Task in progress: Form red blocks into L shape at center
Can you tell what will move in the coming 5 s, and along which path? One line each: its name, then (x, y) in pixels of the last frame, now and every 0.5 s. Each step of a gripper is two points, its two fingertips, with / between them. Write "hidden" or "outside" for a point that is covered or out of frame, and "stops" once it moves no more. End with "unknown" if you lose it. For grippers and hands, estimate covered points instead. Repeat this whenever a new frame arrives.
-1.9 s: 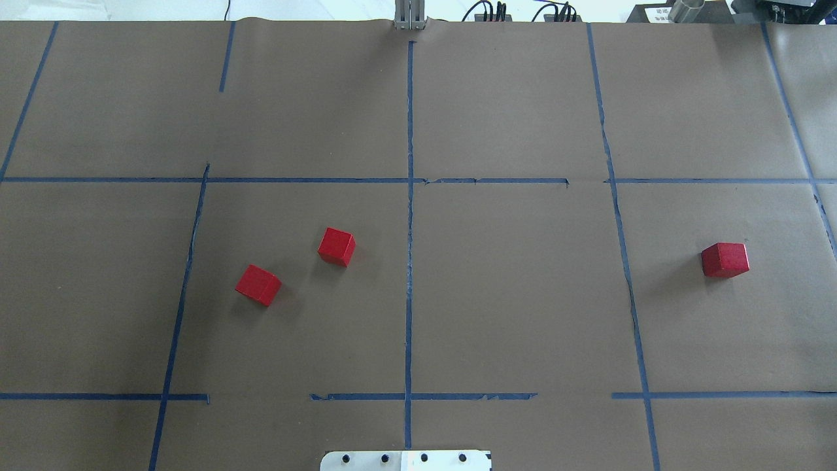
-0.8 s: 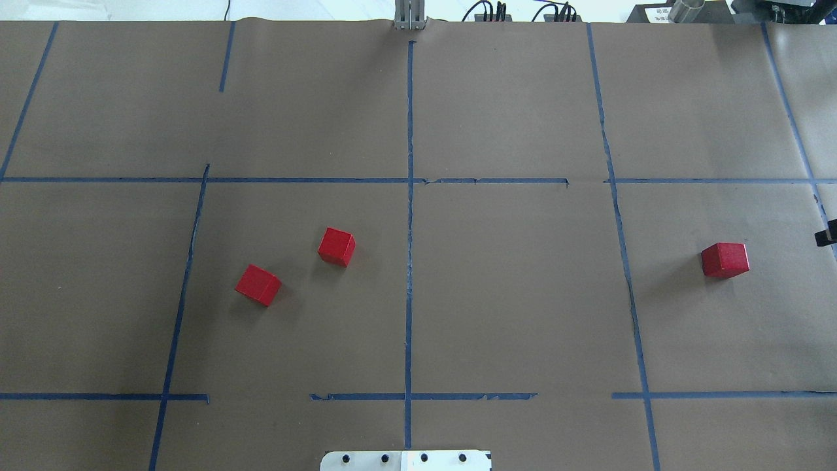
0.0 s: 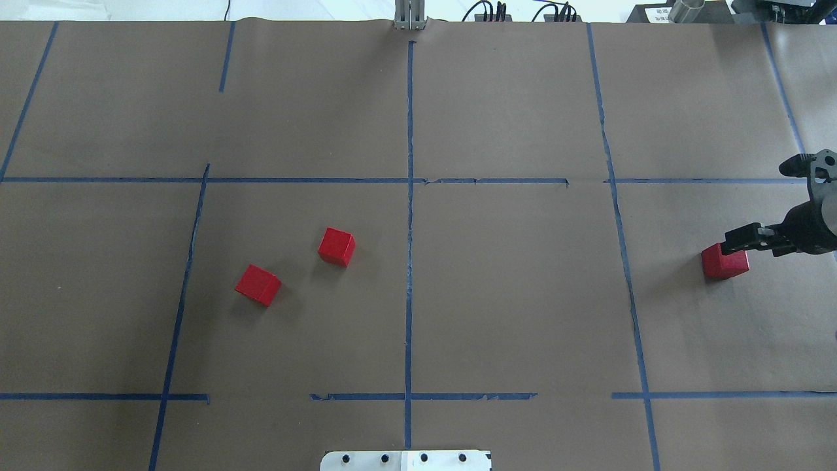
red cube: (725, 260) (725, 260) (725, 260) (717, 254) (704, 244) (576, 221) (513, 237) (454, 254) (410, 270) stops
robot's right gripper: (721, 252)/(768, 254) (705, 251)/(751, 251) (701, 262)/(747, 262) (700, 268)/(738, 267) (680, 254)/(706, 252) (562, 229)/(589, 227) (429, 244)/(458, 244) (394, 266)/(422, 267) (393, 277)/(421, 279) (394, 280)/(422, 282) (394, 284)/(424, 285)

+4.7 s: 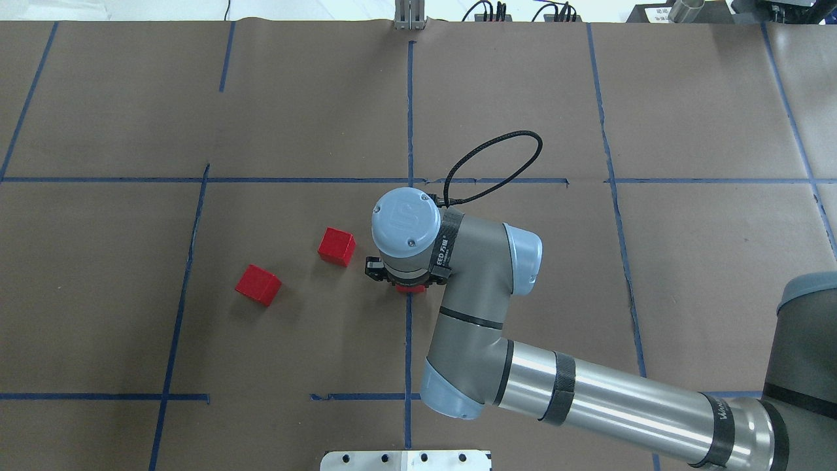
robot's left gripper: outside outside outside outside outside outside (69, 164)/(102, 185) (196, 186)/(235, 206) (285, 230)/(329, 247) (308, 247)/(355, 256) (311, 247)/(357, 256)
robot's right gripper: (394, 282)/(422, 283) (391, 284)/(425, 286) (379, 264)/(429, 268) (415, 196)/(467, 202) (540, 143)/(593, 140) (708, 139)/(756, 124) outside outside outside stops

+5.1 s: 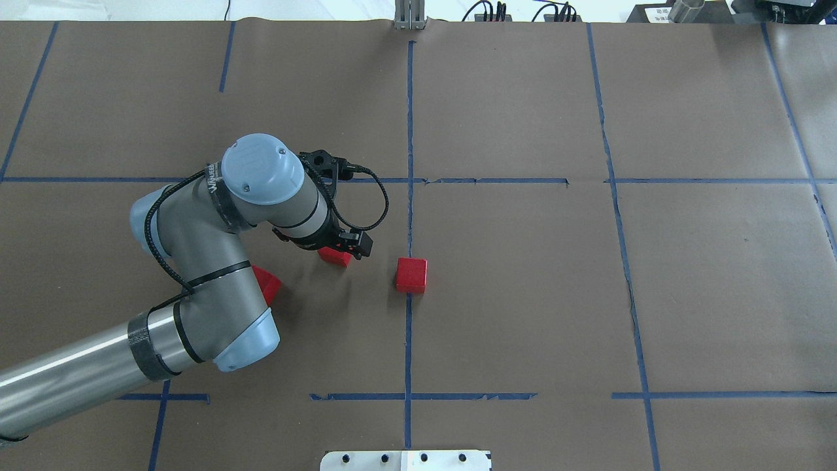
red cube: (336, 246) (336, 246) (336, 247) (340, 246) (372, 235) (405, 225) (413, 233) (414, 241) stops
robot's left gripper: (314, 247)/(360, 256) (319, 246)/(364, 255) (321, 245)/(361, 254) (332, 248)/(358, 253) (363, 235)/(391, 239) (396, 222)/(424, 226) (402, 236)/(430, 239) (404, 242)/(431, 245) stops

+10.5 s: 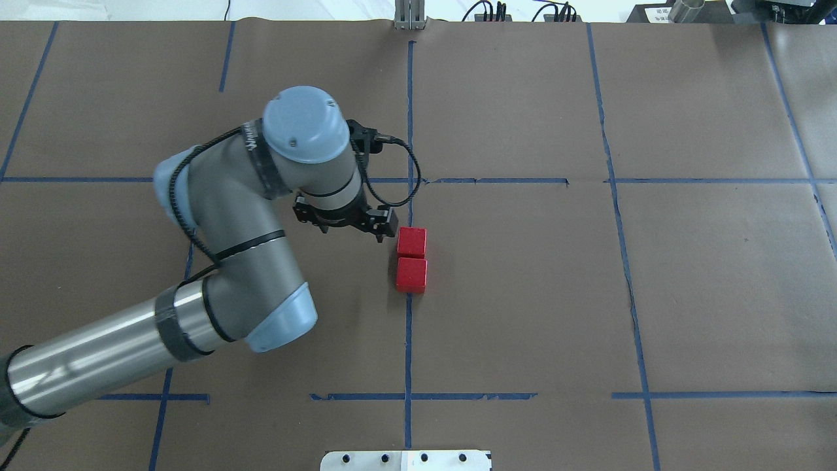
red cube: hidden hidden hidden (258, 285) (258, 285) (258, 285) (258, 285) (258, 285) (264, 282) (281, 266) (302, 257)
robot's left gripper: (332, 231)/(383, 239) (245, 243)/(292, 261) (231, 266)/(278, 282) (244, 286)/(291, 300) (241, 277)/(288, 292) (238, 273)/(285, 288) (240, 276)/(286, 292) (242, 277)/(286, 293) (254, 281)/(281, 291) (274, 262)/(302, 269) (286, 259)/(316, 248)

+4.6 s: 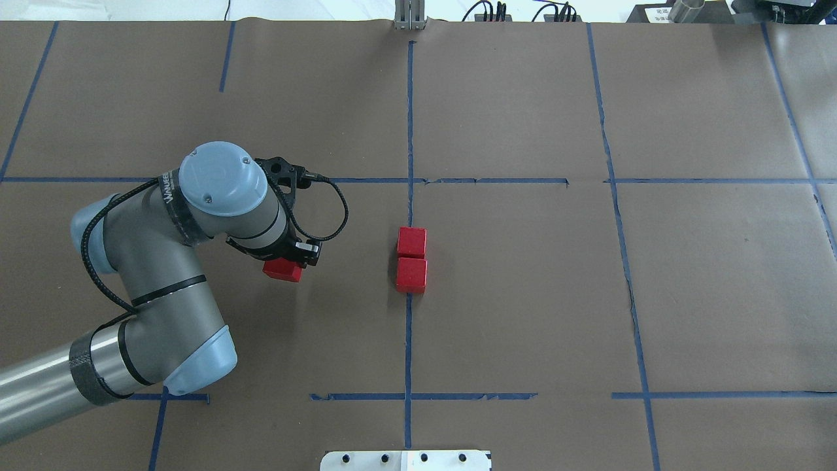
red cube: (284, 263) (304, 257) (345, 239) (364, 227) (377, 241) (382, 247) (382, 246) (383, 244) stops
robot's left gripper: (275, 260)/(304, 266) (291, 260)/(318, 246) (333, 253)/(348, 227) (358, 244)/(363, 217) (372, 259)/(377, 232) (377, 265)/(382, 238) (376, 263)/(381, 236) (378, 261)/(381, 233) stops

